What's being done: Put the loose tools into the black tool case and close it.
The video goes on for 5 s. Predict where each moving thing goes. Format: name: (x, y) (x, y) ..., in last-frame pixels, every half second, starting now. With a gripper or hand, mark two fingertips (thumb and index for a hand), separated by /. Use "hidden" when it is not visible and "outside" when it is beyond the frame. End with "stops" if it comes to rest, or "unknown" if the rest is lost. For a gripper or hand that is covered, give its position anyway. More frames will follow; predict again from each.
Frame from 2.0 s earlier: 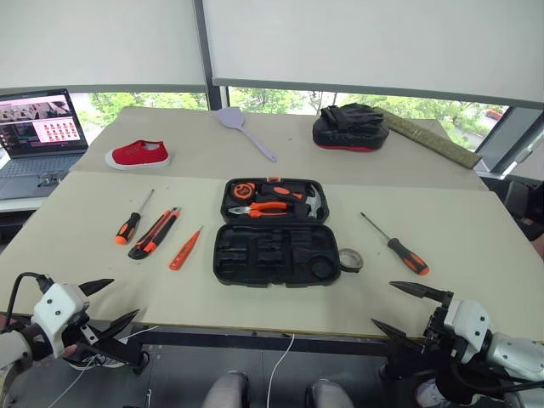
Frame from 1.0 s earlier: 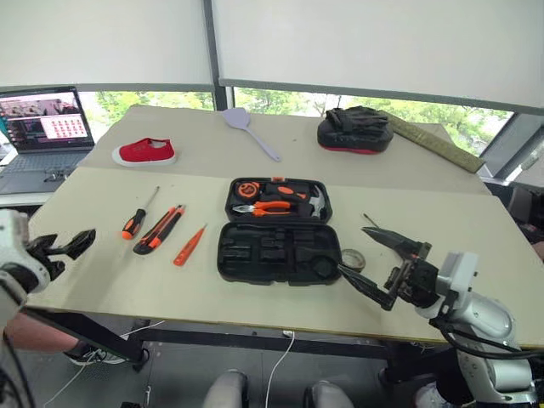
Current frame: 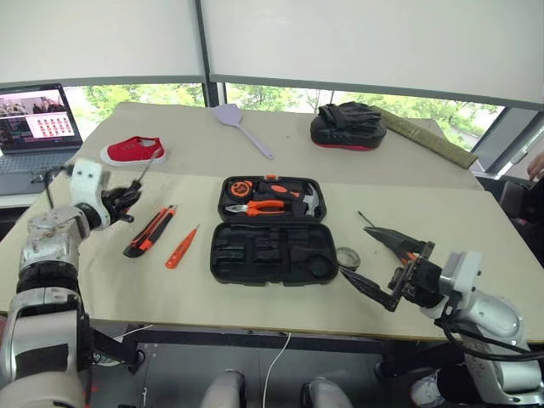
black and orange screwdriver: (133, 186) (254, 236) (255, 230) (257, 231) (259, 232) (260, 232) (258, 232) (258, 232) (258, 232) (248, 233) (249, 231)
black and orange screwdriver: (396, 247) (395, 247) (395, 247) (396, 247) (398, 248) (398, 248) (396, 247) (396, 247) (396, 247) (304, 212) (287, 235)
orange and black utility knife: (150, 232) (149, 232) hidden hidden (155, 232) (155, 232) (152, 233) (151, 233) (150, 233) (140, 236) (142, 235)
left gripper: (133, 189)/(141, 193) (240, 232)/(241, 239) (246, 227)/(246, 234) (253, 226)/(255, 232) (261, 225)/(263, 229) (252, 225)/(255, 241) (227, 227)/(234, 266) (232, 234)/(238, 272) (235, 241)/(242, 278) (212, 231)/(228, 263) (207, 247)/(224, 279)
right gripper: (363, 229)/(339, 268) (366, 209)/(350, 249) (364, 211)/(349, 250) (372, 214)/(353, 249) (379, 216)/(358, 247) (415, 235)/(388, 260) (471, 268)/(437, 286) (438, 259)/(414, 273) (413, 252)/(400, 261) (323, 211)/(321, 226) (303, 228)/(304, 241)
human hand: (535, 178)/(529, 178) (537, 183)/(531, 185) (541, 184)/(535, 186) (541, 186)/(536, 188) (542, 188)/(537, 191) outside (539, 186)/(533, 187) (541, 183)/(536, 185) (542, 181)/(538, 184) (529, 173)/(517, 178) (534, 174)/(524, 178)

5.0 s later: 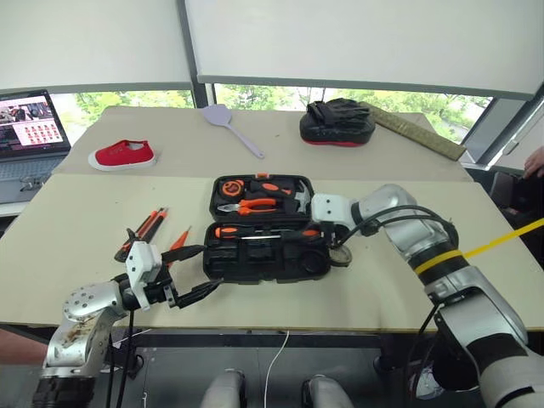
black and orange screwdriver: (287, 235) (285, 240) (279, 239) (276, 239) (280, 241) (282, 241) (284, 241) (284, 241) (286, 241) (283, 241) (281, 241)
orange voltage tester pen: (175, 249) (174, 249) (170, 251) (167, 252) (167, 254) (168, 253) (171, 252) (195, 249) (226, 247) (239, 248) (233, 248)
left gripper: (207, 247)/(224, 279) (209, 246)/(224, 277) (211, 246)/(226, 279) (207, 248)/(223, 280) (94, 274)/(125, 293) (84, 280)/(120, 289) (156, 252)/(187, 253) (189, 248)/(209, 252) (220, 245)/(227, 252) (238, 244)/(238, 253) (234, 245)/(235, 253)
right gripper: (303, 228)/(304, 241) (299, 224)/(304, 243) (275, 221)/(275, 226) (267, 234)/(268, 238) (318, 222)/(309, 253) (340, 225)/(330, 265) (334, 212)/(323, 257) (335, 210)/(325, 253) (341, 207)/(332, 250) (341, 211)/(332, 254) (342, 215)/(333, 257)
human hand: (534, 174)/(524, 178) (534, 174)/(524, 177) (527, 168)/(518, 172) (520, 168)/(510, 172) (525, 169)/(514, 172) (528, 171)/(518, 175) (531, 173)/(523, 177) (532, 174)/(523, 178) (533, 176)/(525, 179) (528, 173)/(519, 176) (526, 172)/(517, 175)

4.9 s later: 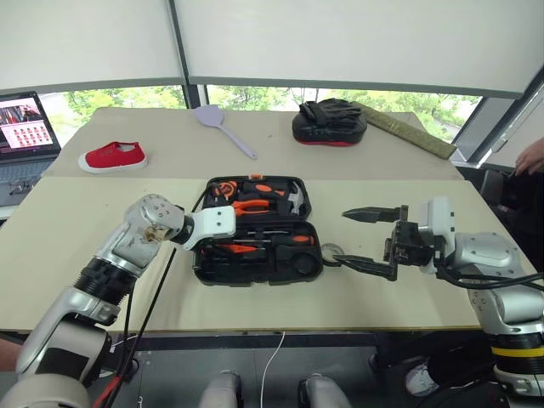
orange and black utility knife: hidden hidden hidden (137, 235) (133, 238) (145, 232) (136, 234) (198, 242) (247, 256) (250, 263) (250, 266)
left gripper: (232, 245)/(233, 253) (243, 244)/(244, 250) (240, 244)/(240, 250) (237, 245)/(236, 250) (82, 270)/(112, 280) (43, 260)/(82, 258) (105, 241)/(126, 243) (186, 242)/(194, 250) (234, 255)/(237, 267) (243, 260)/(246, 271) (250, 261)/(252, 269)
right gripper: (342, 214)/(332, 257) (342, 216)/(333, 258) (343, 221)/(333, 260) (343, 224)/(332, 263) (338, 226)/(326, 265) (323, 224)/(309, 265) (322, 217)/(309, 259) (340, 228)/(330, 271) (353, 238)/(345, 283) (352, 238)/(343, 281) (349, 238)/(338, 279)
human hand: (525, 171)/(516, 174) (530, 174)/(522, 178) (529, 174)/(520, 178) (529, 174)/(519, 178) (510, 207)/(515, 213) outside outside outside (509, 229)/(518, 239) (511, 236)/(524, 250) outside

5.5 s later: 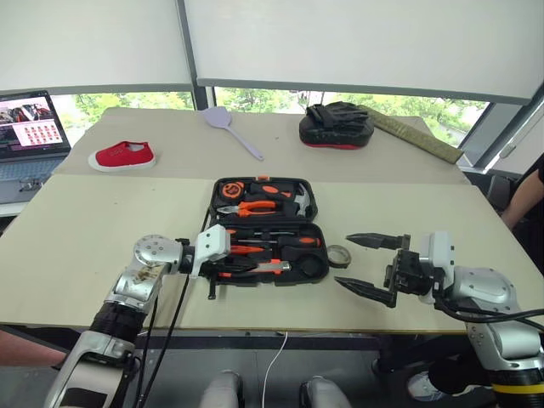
black and orange screwdriver: (248, 233) (246, 237) (249, 238) (245, 239) (247, 238) (248, 237) (244, 238) (247, 237) (247, 237) (244, 238) (258, 251)
black and orange screwdriver: (286, 242) (284, 244) (286, 245) (282, 245) (285, 245) (286, 245) (283, 244) (285, 244) (285, 244) (283, 244) (298, 261)
orange voltage tester pen: (239, 249) (237, 252) (239, 254) (236, 254) (237, 254) (239, 253) (235, 254) (238, 253) (237, 253) (236, 253) (249, 268)
orange and black utility knife: (251, 269) (249, 271) (251, 272) (247, 272) (248, 273) (250, 272) (246, 273) (249, 272) (248, 272) (247, 272) (259, 289)
roll of black tape: (338, 257) (335, 259) (337, 261) (333, 259) (337, 260) (343, 263) (315, 255) (310, 265) (309, 267) (308, 267) (324, 288)
black tool case: (264, 233) (262, 237) (264, 238) (260, 237) (262, 237) (264, 237) (261, 237) (263, 236) (263, 236) (261, 236) (276, 251)
left gripper: (257, 263)/(258, 267) (254, 265)/(255, 270) (243, 250)/(247, 268) (222, 248)/(230, 285) (224, 251)/(232, 293) (225, 254)/(235, 297) (223, 261)/(230, 303) (225, 262)/(233, 303) (189, 224)/(206, 246) (193, 221)/(200, 226) (216, 235)/(217, 239)
right gripper: (345, 237)/(334, 277) (342, 242)/(331, 282) (374, 246)/(358, 282) (377, 248)/(365, 283) (344, 254)/(340, 286) (342, 264)/(340, 272) (314, 258)/(312, 265) (310, 267)/(308, 275) (322, 244)/(320, 255) (312, 227)/(313, 233) (327, 240)/(329, 245)
human hand: outside outside outside (520, 250)/(510, 247) outside (515, 234)/(518, 245) outside outside (536, 252)/(529, 258) outside outside

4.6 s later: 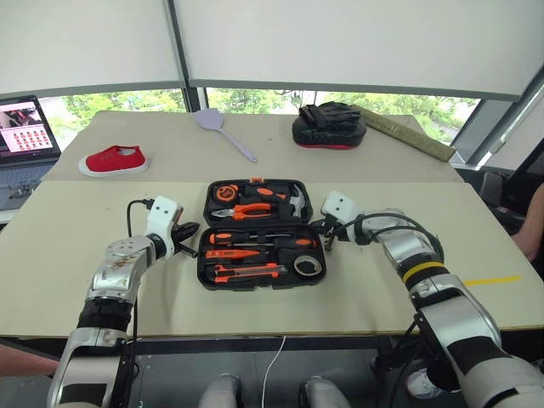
black and orange screwdriver: (244, 238) (261, 254) (268, 260) (267, 259) (265, 260) (267, 258) (266, 252) (262, 253) hidden hidden hidden
black and orange screwdriver: (283, 244) (302, 265) (310, 273) (308, 270) (308, 271) (308, 268) (310, 259) (302, 265) hidden hidden hidden
orange voltage tester pen: (235, 253) (252, 271) (259, 279) (258, 277) (256, 278) (258, 276) (258, 269) (251, 269) hidden hidden hidden
orange and black utility knife: (246, 272) (262, 293) (269, 301) (268, 300) (266, 301) (268, 298) (269, 290) (260, 291) hidden hidden hidden
roll of black tape: (308, 267) (328, 294) (337, 303) (336, 300) (336, 300) (337, 296) (337, 286) (326, 294) hidden hidden hidden
black tool case: (261, 236) (279, 255) (287, 262) (286, 260) (285, 260) (286, 255) (286, 241) (281, 262) (280, 279) (280, 277) (287, 245)
left gripper: (196, 223)/(200, 225) (221, 238)/(222, 243) (222, 239)/(227, 246) (206, 222)/(221, 232) (235, 215)/(234, 220) (230, 215)/(230, 220) (222, 211)/(223, 216) (205, 231)/(211, 241) (196, 241)/(208, 260) (232, 232)/(231, 238) (229, 243)/(228, 249)
right gripper: (309, 224)/(311, 229) (331, 244)/(333, 249) (354, 238)/(348, 246) (370, 213)/(353, 225) (328, 226)/(327, 232) (334, 224)/(332, 230) (341, 215)/(341, 220) (350, 242)/(344, 251) (348, 272)/(343, 289) (335, 313)/(332, 319) (332, 250)/(332, 255)

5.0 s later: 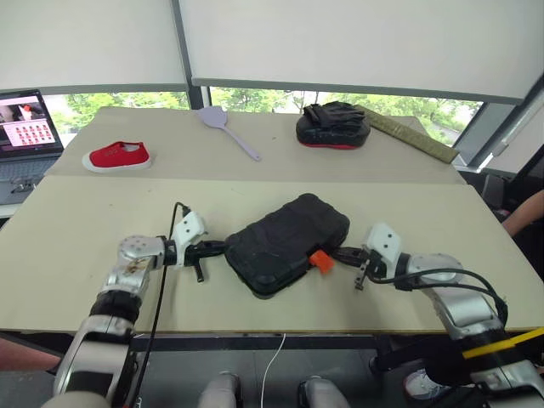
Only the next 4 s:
black tool case: (287, 245) (293, 246) (284, 248) (286, 249) (284, 248) (276, 246) stops
left gripper: (229, 243)/(228, 249) (249, 207)/(251, 211) (294, 246)/(294, 251) (297, 244)/(297, 248) (296, 243)/(296, 247) (289, 244)/(289, 248) (290, 247)/(290, 251) (270, 241)/(273, 252) (230, 229)/(240, 251)
right gripper: (332, 250)/(332, 255) (354, 259)/(354, 263) (335, 255)/(334, 258) (310, 275)/(309, 278) (306, 274)/(305, 277) (303, 242)/(303, 247) (332, 265)/(332, 269) (332, 258)/(329, 264) (346, 249)/(338, 263)
human hand: outside (524, 247)/(513, 239) outside (497, 362)/(485, 352) (496, 360)/(484, 351) (507, 360)/(492, 358) (518, 361)/(508, 356) (515, 361)/(506, 356) (529, 357)/(520, 349)

